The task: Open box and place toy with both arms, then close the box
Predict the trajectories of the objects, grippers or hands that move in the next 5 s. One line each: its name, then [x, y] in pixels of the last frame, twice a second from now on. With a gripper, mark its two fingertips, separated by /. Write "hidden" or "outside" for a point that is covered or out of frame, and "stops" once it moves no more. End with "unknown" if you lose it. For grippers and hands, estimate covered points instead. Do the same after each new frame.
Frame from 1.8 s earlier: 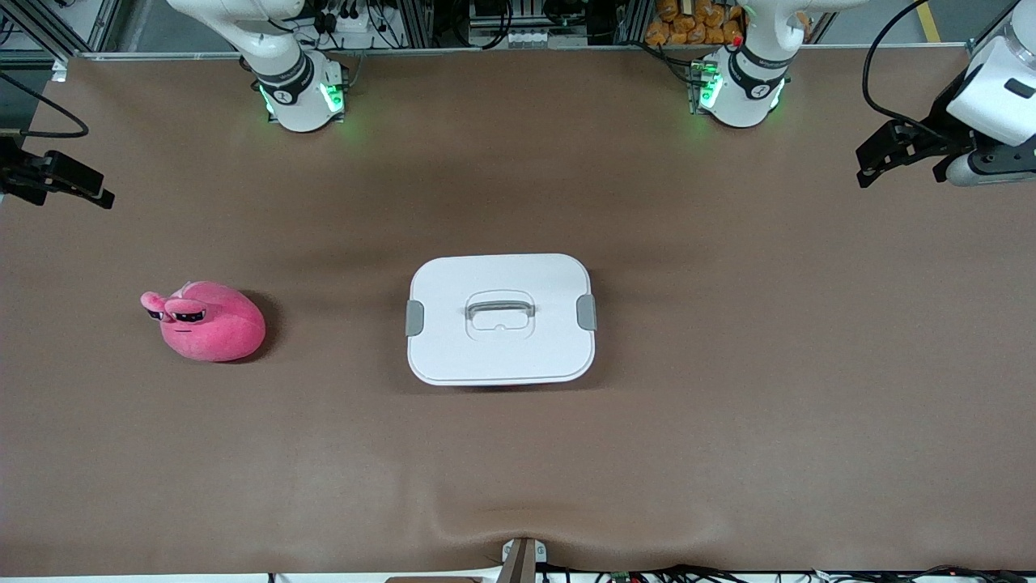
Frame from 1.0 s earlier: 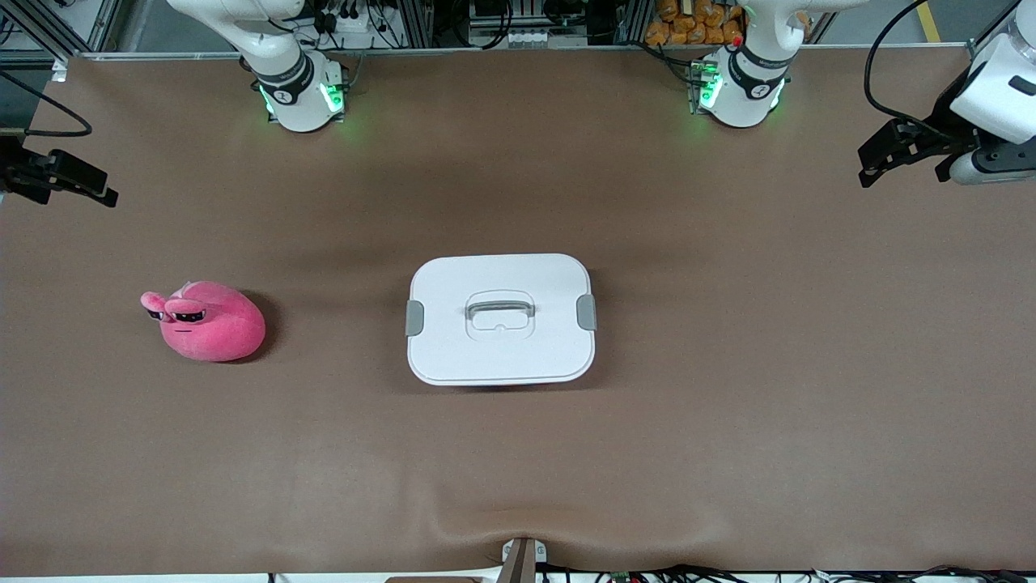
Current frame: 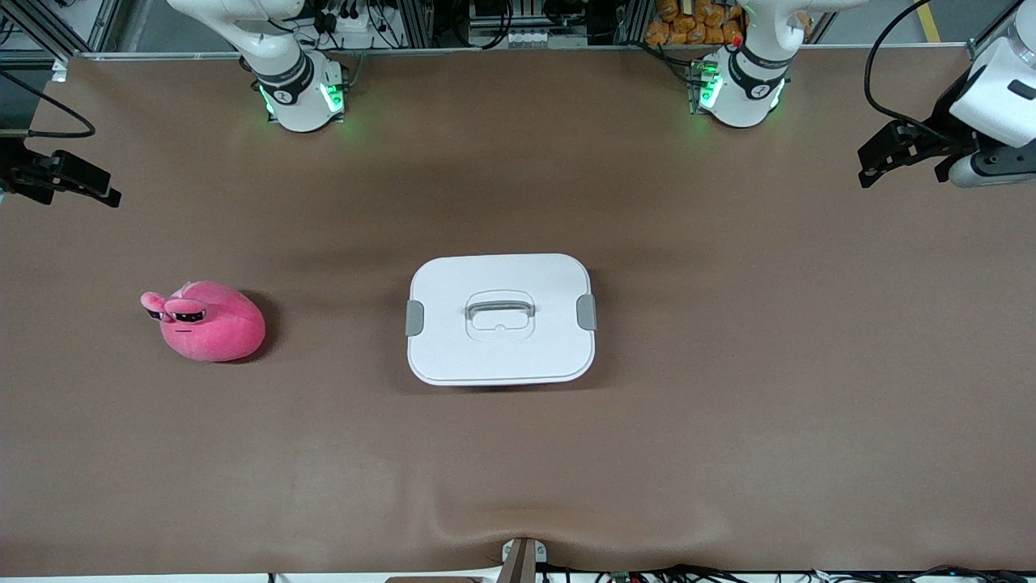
robot's left gripper: [865, 183]/[935, 177] [862, 186]/[932, 180] [864, 186]/[934, 180] [865, 186]/[935, 180] [861, 190]/[929, 181] [827, 199]/[892, 185] [795, 209]/[856, 191] [756, 217]/[813, 193] [718, 229]/[769, 199] [686, 236]/[731, 200] [650, 242]/[689, 203]

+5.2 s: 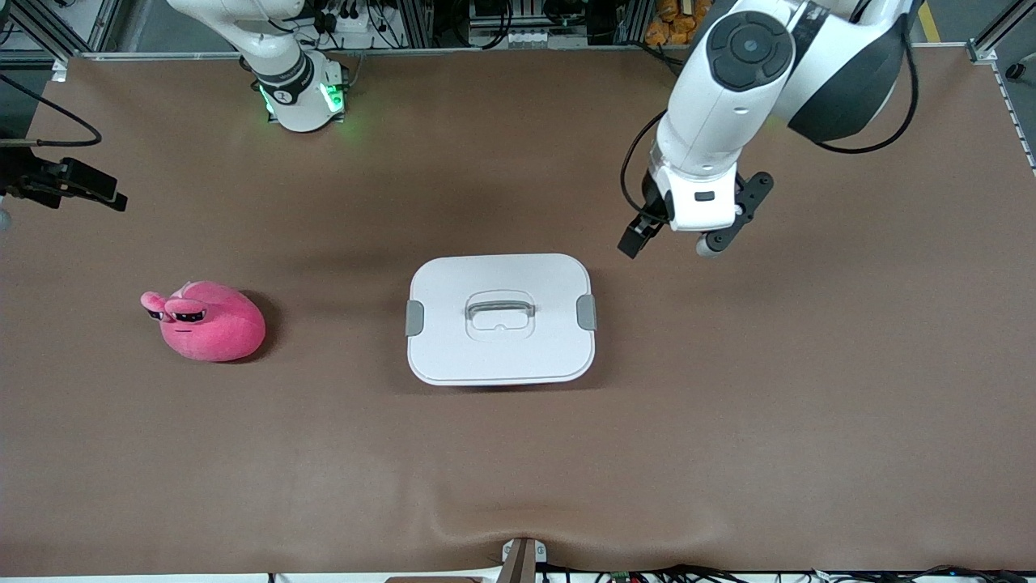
white box lid with grey handle: [500, 319] [500, 319] [500, 319] [500, 319] [500, 319] [500, 319] [500, 319] [500, 318] [502, 315] [503, 313] [526, 309]
robot's left gripper: [631, 251]/[665, 210] [587, 268]/[605, 220] [554, 278]/[560, 230] [532, 292]/[529, 248] [512, 306]/[505, 268] [505, 315]/[501, 281] [506, 317]/[504, 294] [505, 311]/[504, 303] [504, 309]/[504, 306] [498, 306]/[498, 303] [517, 290]/[517, 287]
robot's right gripper: [61, 202]/[122, 205] [62, 203]/[123, 206] [62, 203]/[124, 206] [62, 203]/[124, 206] [63, 205]/[124, 207] [95, 233]/[151, 236] [138, 251]/[190, 250] [128, 282]/[171, 255] [141, 310]/[173, 269] [151, 324]/[173, 277] [168, 319]/[182, 271]

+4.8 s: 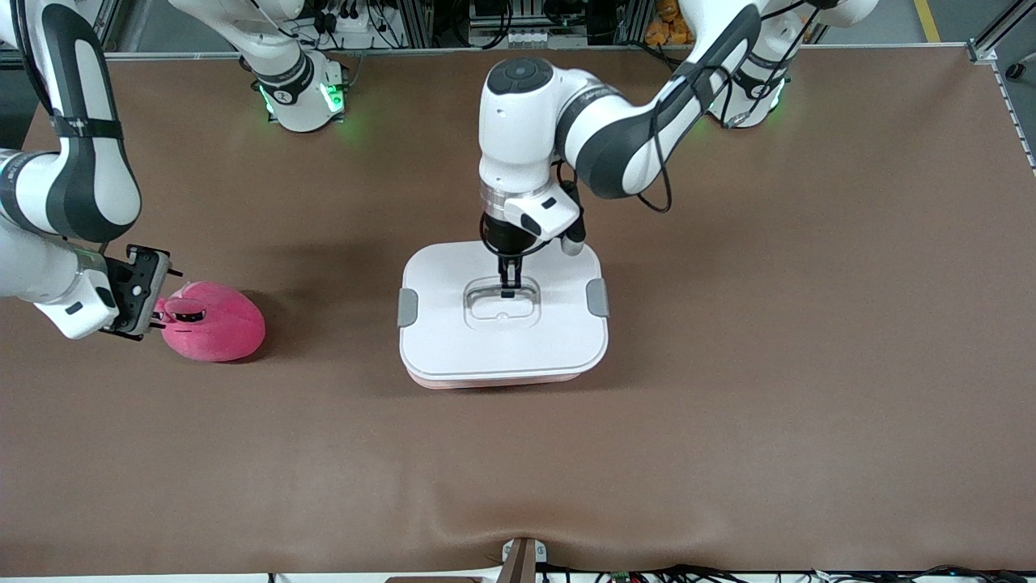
white box lid with grey handle: [503, 311] [560, 305] [631, 303] [702, 303] [757, 303] [825, 306] [853, 306] [865, 306] [873, 306] stops
pink plush toy: [209, 322] [210, 321] [211, 321] [212, 321] [213, 321] [211, 329] [204, 326] [233, 318] [278, 310] [339, 300] [410, 296]
robot's left gripper: [506, 296]/[506, 293] [559, 293]/[559, 290] [645, 292]/[646, 288] [712, 299]/[714, 295] [766, 298]/[768, 295] [836, 303]/[839, 300] [863, 303]/[867, 301] [874, 303]/[877, 302] stops
robot's right gripper: [159, 324]/[175, 276] [181, 315]/[190, 268] [194, 322]/[196, 285] [201, 320]/[202, 289] [204, 311]/[205, 300] [196, 319]/[196, 312] [181, 321]/[182, 315] [217, 308]/[220, 302] [256, 304]/[259, 299] [319, 296]/[323, 291] [395, 299]/[399, 295]

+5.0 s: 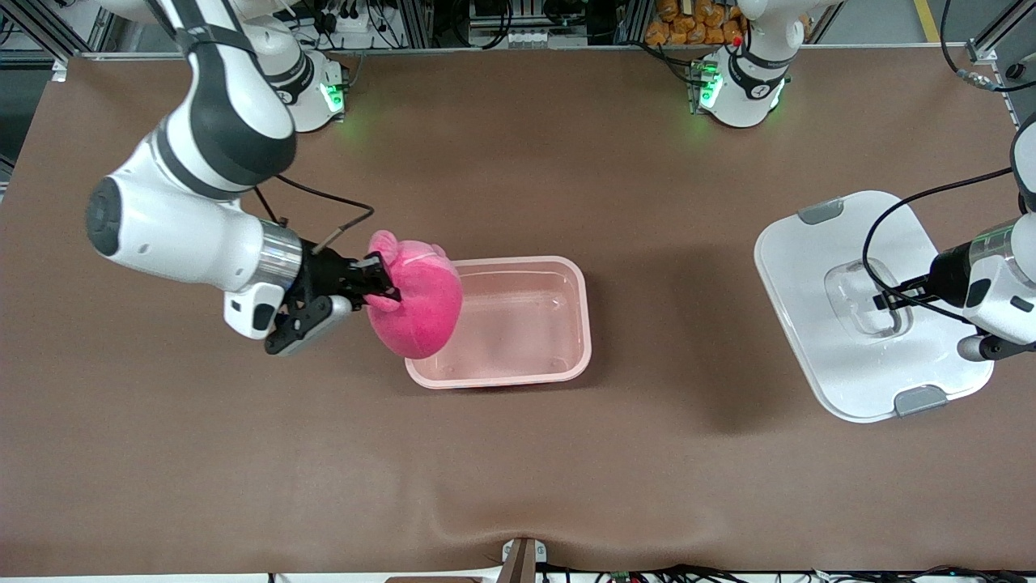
pink plush toy: [413, 296] [439, 312] [460, 308] [463, 314] [463, 319] [460, 324] [472, 325] [485, 327] [498, 329] stops
robot's right gripper: [397, 300]/[402, 296] [425, 314]/[430, 311] [447, 307]/[452, 304] [450, 314]/[455, 311] [451, 318]/[456, 315] [451, 322]/[455, 320] [462, 323]/[467, 320] [492, 318]/[497, 315] [512, 322]/[517, 319] [526, 332]/[531, 330] [521, 336]/[554, 320]

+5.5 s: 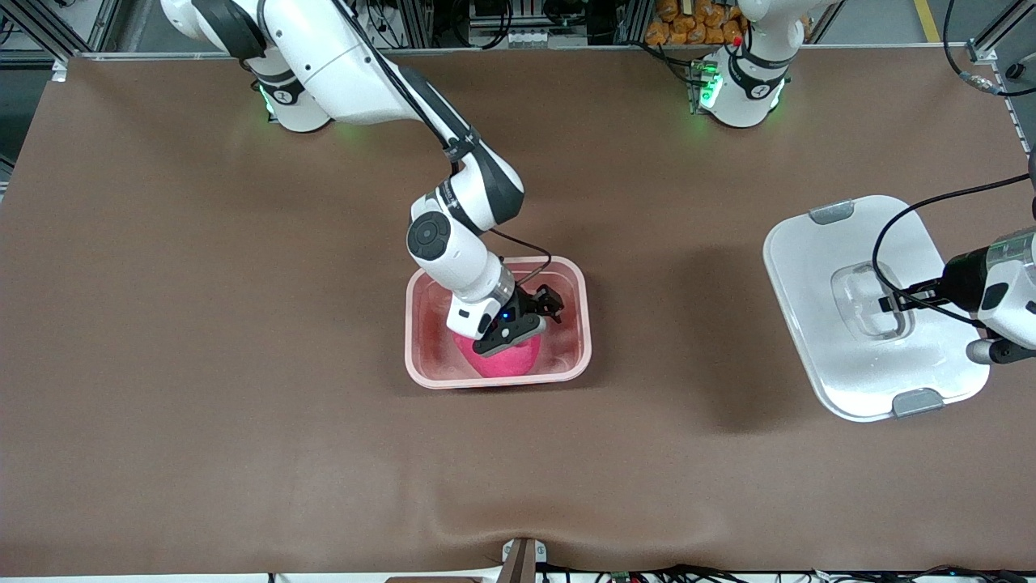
white box lid with grey handle: [876, 309] [876, 309] [876, 309] [876, 309] [876, 309] [853, 309] [825, 308] [787, 305] [711, 304] [650, 312] [584, 319]
pink plush toy: [499, 334] [502, 333] [505, 331] [510, 328] [514, 326] [515, 324] [516, 323] [516, 322] [516, 322] [516, 322] hidden
robot's left gripper: [885, 305]/[889, 304] [885, 305]/[889, 304] [885, 305]/[889, 304] [886, 305]/[889, 304] [885, 306]/[889, 305] [883, 306]/[887, 305] [854, 306]/[858, 305] [796, 301]/[799, 299] [722, 301]/[724, 298] [661, 309]/[662, 306] [594, 313]/[595, 310]
robot's right gripper: [517, 339]/[557, 320] [525, 342]/[566, 325] [535, 339]/[577, 323] [560, 324]/[602, 309] [568, 325]/[611, 309] [487, 326]/[536, 313] [266, 273]/[310, 269] [114, 226]/[169, 226] [101, 189]/[162, 189] [82, 187]/[145, 188] [54, 191]/[121, 192]

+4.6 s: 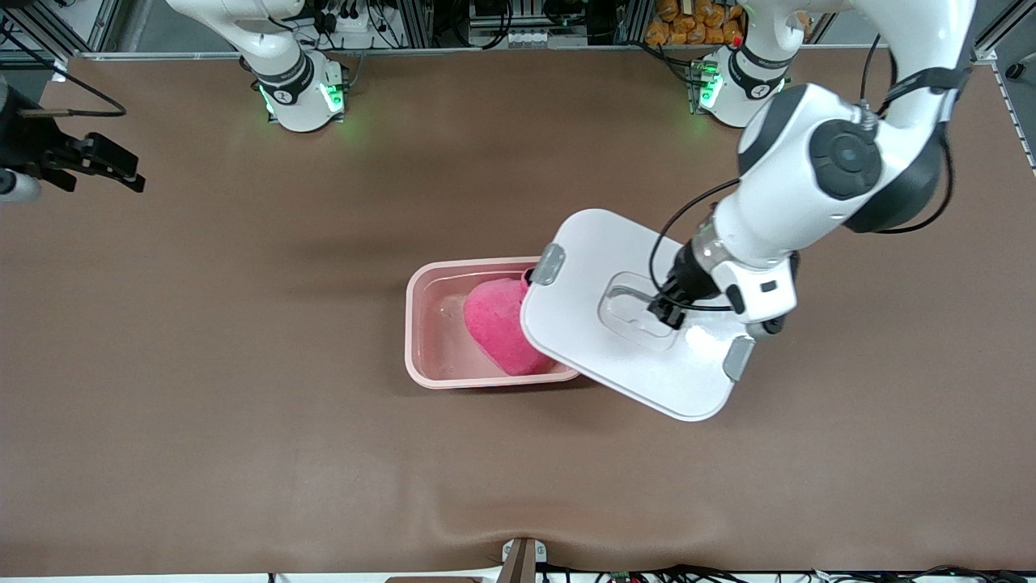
white box lid with grey handle: [639, 314] [572, 320] [531, 322] [512, 322] [503, 324] stops
robot's left gripper: [651, 311]/[653, 307] [582, 314]/[583, 310] [535, 316]/[535, 313] [516, 311]/[516, 308] [507, 314]/[507, 311] [503, 314]/[503, 311] [501, 313]/[501, 310] [501, 313]/[501, 310] [500, 312]/[500, 309] [500, 311]/[500, 308] [502, 326]/[503, 294]
robot's right gripper: [75, 185]/[139, 186] [53, 191]/[120, 192] [45, 176]/[110, 177] [49, 187]/[113, 185] [56, 192]/[117, 189] [64, 194]/[125, 191] [71, 198]/[131, 194] [75, 201]/[134, 197] [78, 202]/[137, 197] [78, 202]/[137, 199] [70, 218]/[130, 215]

